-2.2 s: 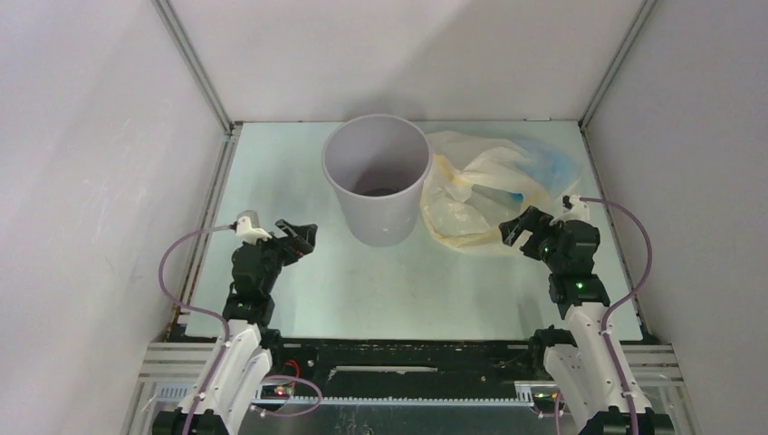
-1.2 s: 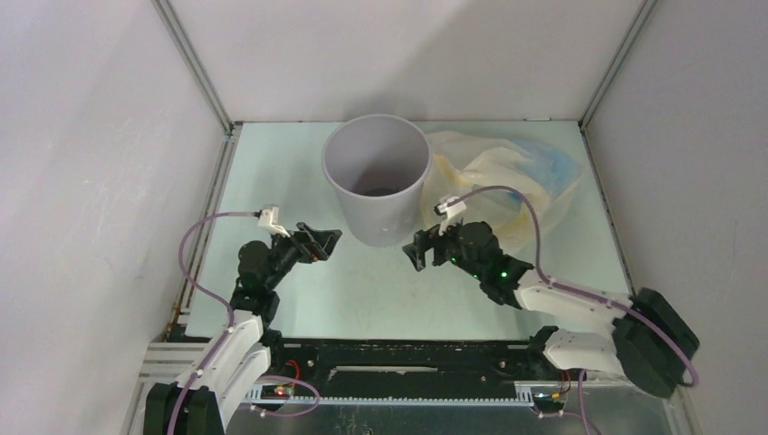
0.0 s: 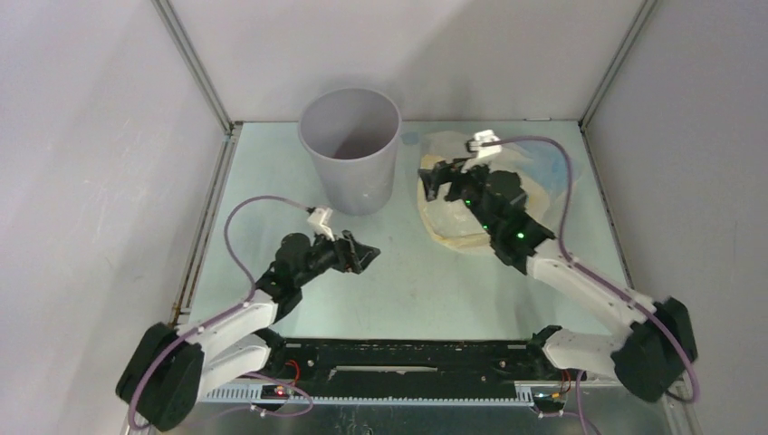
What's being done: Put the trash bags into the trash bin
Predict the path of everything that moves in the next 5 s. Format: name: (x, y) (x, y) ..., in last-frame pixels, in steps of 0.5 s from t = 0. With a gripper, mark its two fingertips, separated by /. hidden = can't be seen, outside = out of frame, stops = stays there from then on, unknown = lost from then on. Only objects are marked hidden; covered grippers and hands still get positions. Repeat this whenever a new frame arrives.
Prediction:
translucent bag with yellow rim: (492, 187) (492, 187) (492, 187) (490, 187) (486, 188) (484, 191) (484, 191) (485, 191) (481, 194) (463, 204) (456, 215)
blue trash bag: (540, 169) (540, 169) (540, 169) (540, 169) (540, 169) (540, 169) (540, 169) (540, 169) (537, 174) (520, 189) (511, 193)
robot's left gripper: (358, 244)/(378, 250) (403, 230)/(422, 232) (416, 212)/(435, 210) (423, 208)/(423, 208) (423, 220)/(423, 220) (406, 249)/(406, 249) (387, 233)/(416, 233) (411, 211)/(415, 211) (413, 210)/(413, 210) (388, 220)/(388, 220) (379, 230)/(379, 230)
robot's right gripper: (420, 170)/(452, 160) (467, 197)/(497, 194) (481, 210)/(509, 209) (482, 228)/(487, 228) (476, 224)/(476, 224) (464, 231)/(464, 231) (469, 227)/(470, 227) (473, 231)/(474, 231) (462, 235)/(462, 235) (447, 229)/(447, 229) (447, 228)/(447, 228)

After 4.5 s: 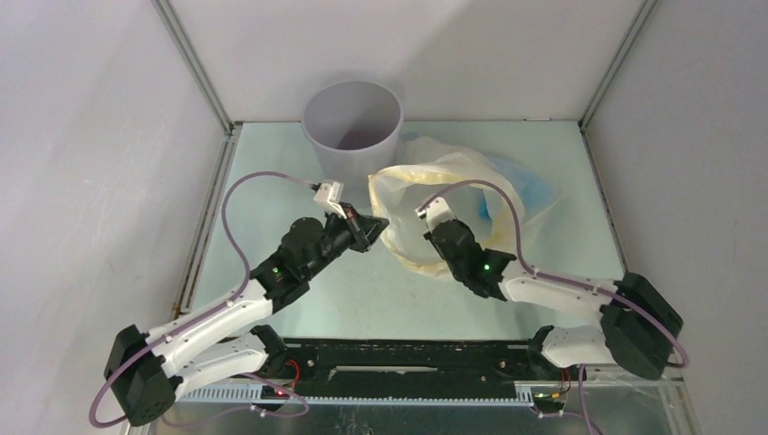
translucent bag with yellow rim: (461, 205) (456, 216) (456, 218) (459, 217) (458, 218) (454, 222) (451, 222) (450, 218) (454, 218) stops
blue trash bag: (518, 190) (511, 193) (513, 196) (519, 197) (513, 198) (507, 199) (505, 202) (506, 208) (506, 211) (498, 213) (470, 212)
robot's left gripper: (387, 220)/(387, 220) (379, 231)/(379, 231) (379, 232)/(379, 232) (384, 237)/(384, 237) (384, 234)/(384, 234) (382, 231)/(382, 231) (381, 232)/(381, 232) (380, 232)/(380, 232) (385, 237)/(385, 237) (395, 244)/(395, 244) (400, 250)/(400, 250)
robot's right gripper: (445, 228)/(445, 228) (450, 227)/(450, 227) (500, 210)/(500, 210) (481, 219)/(483, 219) (442, 231)/(442, 231) (433, 229)/(433, 229) (456, 214)/(456, 214) (495, 209)/(495, 209) (501, 217)/(511, 211) (510, 231)/(516, 228) (467, 219)/(467, 219)

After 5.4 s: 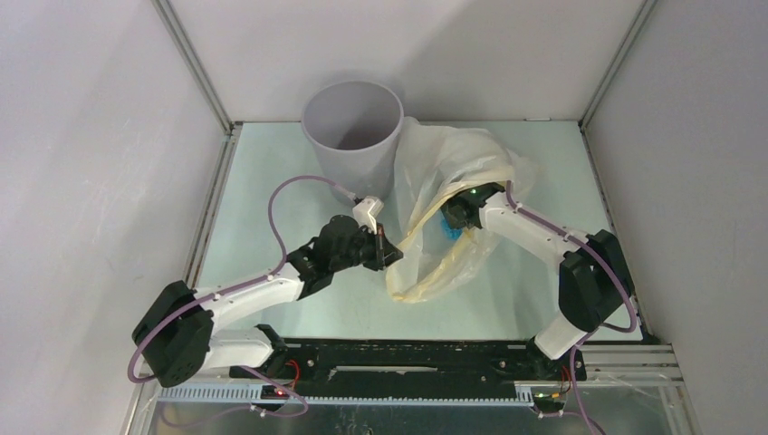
translucent bag with yellow rim: (454, 204) (454, 211) (454, 215) (461, 210) (470, 213) (461, 217) (464, 221) (483, 210) stops
blue trash bag: (457, 219) (459, 222) (452, 229) (435, 249) (452, 260) (440, 250) (454, 206) (488, 177) (432, 214) (384, 254) (382, 309)
robot's left gripper: (402, 253)/(402, 253) (401, 252)/(401, 252) (395, 246)/(395, 246) (398, 230)/(398, 230) (399, 218)/(399, 218) (397, 203)/(397, 203) (423, 219)/(423, 219) (456, 178)/(458, 178) (395, 181)/(420, 185) (314, 229)/(344, 233) (324, 266)/(353, 270)
robot's right gripper: (459, 220)/(462, 219) (447, 231)/(460, 224) (445, 239)/(445, 239) (430, 248)/(430, 248) (451, 266)/(451, 266) (443, 258)/(443, 258) (461, 209)/(461, 209) (487, 179)/(487, 179) (433, 220)/(433, 220) (377, 253)/(387, 237) (416, 272)/(446, 251)

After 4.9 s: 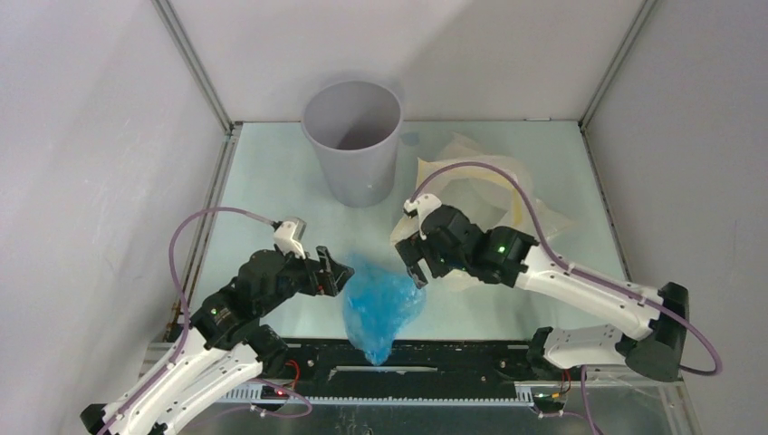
translucent bag with yellow rim: (478, 213) (480, 212) (495, 186) stops
blue trash bag: (382, 309) (383, 309) (383, 309) (383, 309) (383, 309) (384, 306) (392, 291) (395, 288) (396, 285) (389, 274) (375, 267)
robot's left gripper: (323, 265)/(352, 269) (334, 282)/(361, 282) (336, 280)/(360, 275) (349, 287)/(365, 284) (356, 283)/(356, 283) (352, 280)/(353, 280) (338, 275)/(359, 275) (367, 284)/(385, 289) (378, 276)/(390, 281) (367, 250)/(367, 250) (360, 263)/(360, 263)
robot's right gripper: (410, 270)/(439, 249) (445, 256)/(467, 246) (482, 194)/(508, 192) (438, 232)/(467, 221) (420, 291)/(445, 280) (418, 288)/(419, 288) (418, 255)/(418, 255) (418, 260)/(418, 260) (411, 257)/(411, 257) (405, 226)/(407, 224) (406, 260)/(425, 243)

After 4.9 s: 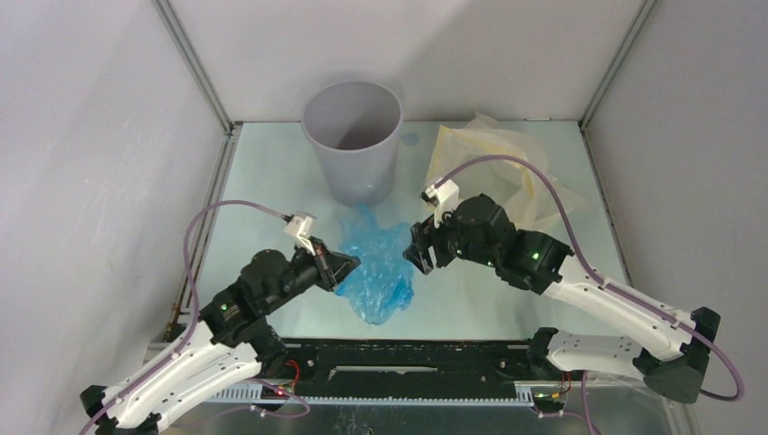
blue trash bag: (376, 267) (367, 268) (359, 270) (354, 269) (362, 266) (362, 271) (377, 270) (379, 275) (374, 271) (380, 268) (382, 267)
robot's left gripper: (359, 259)/(359, 259) (351, 265)/(351, 265) (343, 267)/(343, 267) (314, 262)/(314, 262) (295, 258)/(295, 258) (322, 254)/(322, 254) (375, 265)/(375, 265) (385, 257)/(385, 257) (410, 256)/(410, 256) (419, 237)/(419, 237) (426, 235)/(426, 235)
robot's right gripper: (404, 252)/(423, 236) (409, 299)/(427, 283) (386, 306)/(403, 283) (404, 290)/(404, 290) (449, 261)/(450, 260) (435, 267)/(452, 258) (413, 295)/(431, 284) (416, 270)/(416, 270) (409, 215)/(415, 214) (432, 273)/(455, 258) (413, 287)/(427, 276)

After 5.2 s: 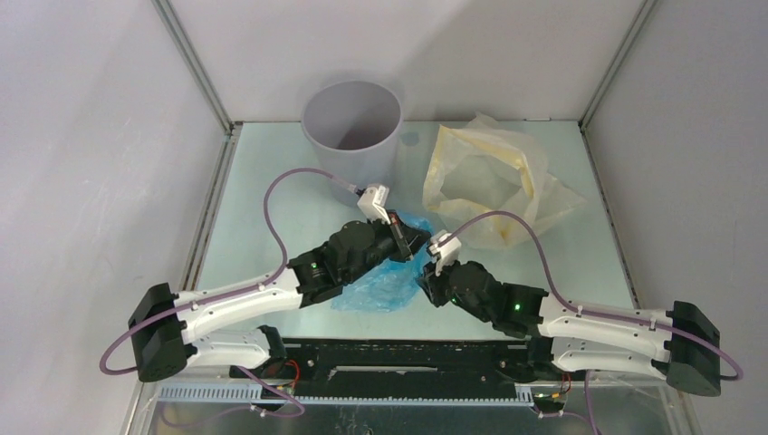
blue trash bag: (383, 267) (389, 266) (396, 262) (396, 262) (391, 250) (359, 184) (371, 230) (384, 258) (377, 235) (364, 195) (349, 121)
robot's left gripper: (429, 234)/(429, 234) (410, 237)/(427, 240) (359, 249)/(380, 258) (355, 261)/(380, 272) (362, 250)/(362, 250) (288, 174)/(288, 174) (347, 277)/(347, 277) (321, 229)/(321, 229) (321, 201)/(321, 201) (290, 116)/(290, 116) (264, 28)/(264, 28)
robot's right gripper: (417, 279)/(420, 276) (430, 267)/(430, 267) (439, 262)/(439, 262) (438, 264)/(438, 264) (440, 260)/(440, 260) (443, 172)/(443, 172) (436, 279)/(436, 279) (438, 234)/(438, 234) (446, 206)/(446, 206) (440, 137)/(440, 137) (435, 42)/(435, 42)

